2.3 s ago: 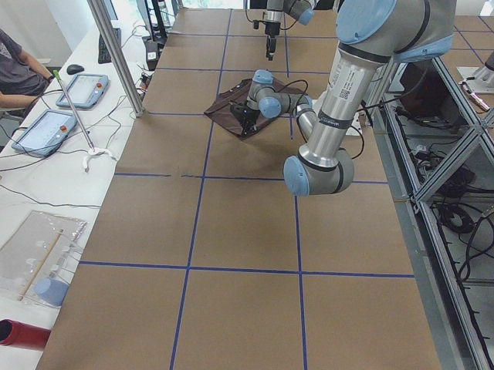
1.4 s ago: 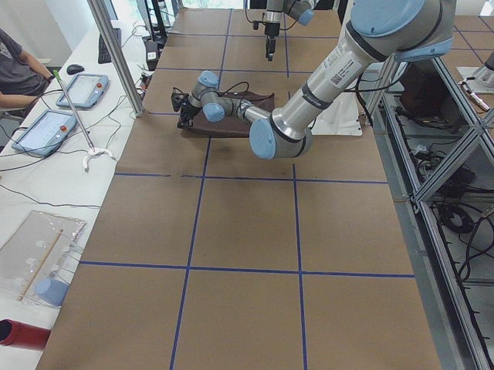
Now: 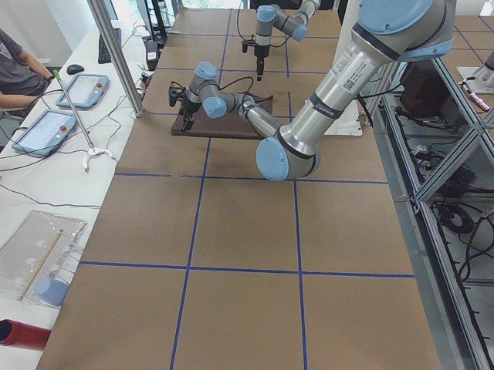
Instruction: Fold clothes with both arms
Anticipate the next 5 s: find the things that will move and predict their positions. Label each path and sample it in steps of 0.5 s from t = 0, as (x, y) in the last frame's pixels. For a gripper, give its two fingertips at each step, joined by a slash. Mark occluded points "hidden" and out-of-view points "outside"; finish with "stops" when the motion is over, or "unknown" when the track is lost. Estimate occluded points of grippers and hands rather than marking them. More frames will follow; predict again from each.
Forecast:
robot's left gripper: (182, 132)/(180, 117) (213, 121)/(212, 105) (220, 120)/(218, 104) (220, 120)/(218, 105) (221, 121)/(219, 105) (223, 120)/(220, 105) (223, 120)/(221, 104) (225, 118)/(222, 102) stops
robot's right gripper: (259, 81)/(259, 73) (255, 99)/(255, 88) (260, 102)/(260, 91) (266, 103)/(265, 91) (267, 102)/(266, 90) (267, 101)/(267, 88) (265, 98)/(265, 85) (258, 91)/(259, 78) (248, 90)/(249, 77) (232, 99)/(233, 87) (231, 101)/(232, 89)

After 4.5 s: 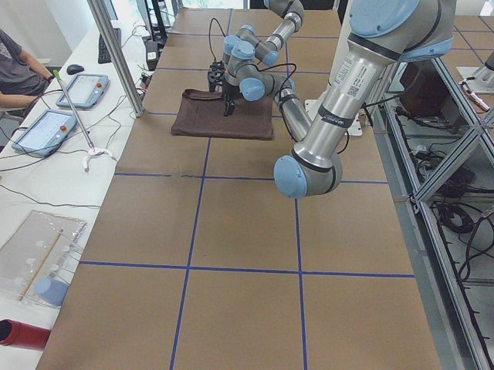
robot's left gripper: (225, 116)/(223, 100) (225, 116)/(223, 100) (225, 116)/(223, 100) (225, 115)/(223, 99) (245, 117)/(241, 102) (269, 124)/(261, 111) (273, 136)/(264, 124) (272, 140)/(263, 128) (271, 142)/(263, 131) (270, 141)/(264, 133) (268, 136)/(267, 136)
robot's right gripper: (232, 99)/(233, 87) (231, 101)/(232, 89) (231, 97)/(231, 85) (228, 87)/(228, 75) (234, 77)/(234, 68) (243, 72)/(244, 65) stops

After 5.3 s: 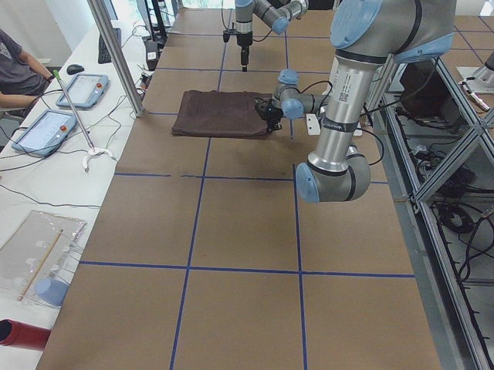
robot's right gripper: (245, 73)/(247, 66) (253, 82)/(259, 75) (262, 95)/(271, 90) (265, 102)/(275, 96) (264, 106)/(274, 99) (265, 106)/(276, 99) (266, 106)/(276, 99) (266, 106)/(276, 99) (267, 105)/(274, 101) stops

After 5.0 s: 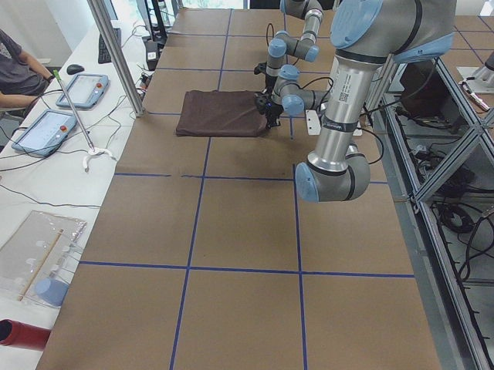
dark brown cloth: (226, 113) (227, 113) (232, 113) (244, 114) (243, 115) (237, 116) (233, 115) (230, 114) stops
robot's left gripper: (267, 129)/(267, 129) (268, 127)/(268, 126) (281, 119)/(281, 118) (295, 110)/(295, 110) (274, 107)/(274, 107) (248, 112)/(248, 111) (243, 113)/(242, 113) (216, 121)/(216, 120) (186, 134)/(181, 120) (186, 137)/(183, 121) (176, 156)/(178, 137)
robot's right gripper: (269, 104)/(270, 103) (269, 101)/(270, 100) (277, 94)/(278, 93) (284, 89)/(285, 89) (267, 89)/(267, 88) (244, 89)/(245, 88) (234, 93)/(235, 93) (217, 96)/(218, 96) (189, 86)/(197, 82) (182, 68)/(192, 62) (194, 34)/(197, 26)

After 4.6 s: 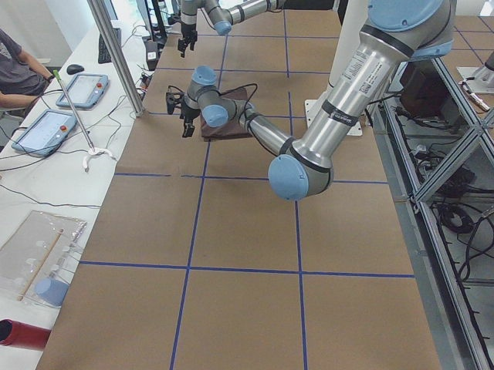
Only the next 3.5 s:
robot's left gripper: (184, 137)/(182, 121) (173, 168)/(178, 149) (163, 209)/(177, 190) (180, 249)/(196, 226) (190, 267)/(203, 243) (196, 268)/(208, 243) (198, 269)/(210, 244) (202, 268)/(213, 242)
robot's right gripper: (184, 59)/(192, 53) (198, 26)/(201, 18) (220, 7)/(219, 1) outside (247, 1)/outside stops

